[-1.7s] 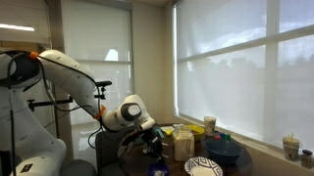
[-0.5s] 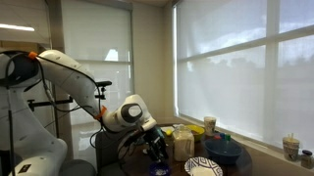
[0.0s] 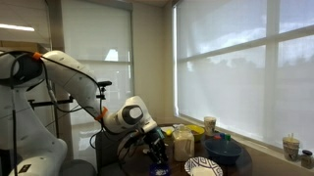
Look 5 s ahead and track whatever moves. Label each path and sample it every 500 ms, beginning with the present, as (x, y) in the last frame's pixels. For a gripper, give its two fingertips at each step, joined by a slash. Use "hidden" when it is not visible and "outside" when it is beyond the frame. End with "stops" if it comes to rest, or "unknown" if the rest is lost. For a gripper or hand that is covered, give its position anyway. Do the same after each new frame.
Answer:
small dark blue bowl: (160, 171) (161, 170) (163, 167) (165, 162) (168, 151) (168, 151) (169, 148) (169, 145) (169, 141) (168, 135) (167, 130)
small white pieces: (161, 173) (163, 171) (164, 169) (166, 164) (170, 153) (171, 152) (171, 150) (171, 147) (171, 143) (170, 137) (168, 132)
gripper: (163, 166)/(166, 160) (165, 164)/(166, 162) (165, 162)/(166, 162) (168, 154)/(168, 154) (170, 144)/(170, 143) (170, 143)/(171, 143) (170, 140)/(170, 140) (171, 136)/(171, 136) (170, 134)/(171, 134) (170, 126)/(170, 125) (168, 124)/(168, 123)

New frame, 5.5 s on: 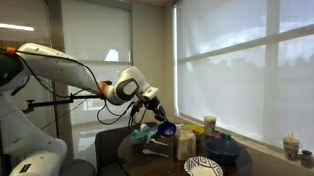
small dark blue bowl: (167, 130) (170, 123) (172, 120) (175, 118) (177, 117) (179, 118) stops
small white pieces: (168, 132) (172, 126) (175, 122) (177, 121) (178, 121) hidden hidden hidden hidden hidden hidden
gripper: (168, 124)/(168, 124) (169, 118)/(169, 118) (170, 115)/(170, 115) (172, 112)/(172, 112) (174, 110)/(173, 110) (177, 112)/(177, 111) (177, 112)/(177, 112) (177, 109)/(177, 109) (179, 109)/(179, 109) stops

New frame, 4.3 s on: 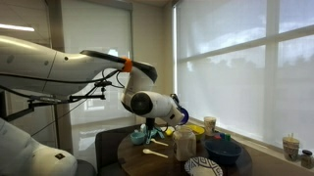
small dark blue bowl: (181, 116) (181, 118) (182, 119) (183, 121) stops
gripper: (180, 109)/(180, 108) (180, 111)/(180, 110) (181, 113)/(181, 113) (182, 114)/(182, 113) (182, 114)/(182, 113) (183, 114)/(183, 114) (183, 115)/(183, 114) (183, 114)/(183, 114) (181, 115)/(181, 114) (183, 115)/(183, 114) (184, 113)/(184, 112)

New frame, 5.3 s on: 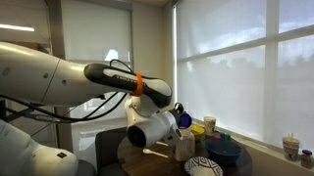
gripper: (183, 114)/(184, 113) (181, 115)/(181, 114) (179, 112)/(179, 111) (178, 114)/(178, 113) (178, 110)/(178, 109) (181, 110)/(181, 110) (180, 111)/(181, 111) (180, 117)/(180, 116) (180, 116)/(180, 116) (181, 113)/(181, 112) (183, 118)/(183, 117)

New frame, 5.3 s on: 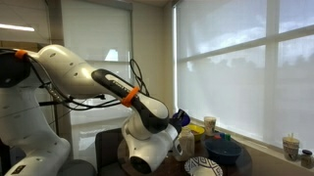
small dark blue bowl: (182, 119) (180, 111) hidden (167, 116) (160, 119) (156, 123) (149, 133) (146, 149) (150, 160) (154, 166) (154, 168)
gripper: (183, 115)/(183, 114) (180, 106)/(181, 105) (175, 106)/(175, 105) (168, 111)/(168, 110) (160, 113)/(160, 113) (156, 114)/(156, 114) (148, 129)/(148, 128) (143, 142)/(143, 142) (149, 154)/(148, 153) (152, 158)/(151, 158) (154, 158)/(151, 152)

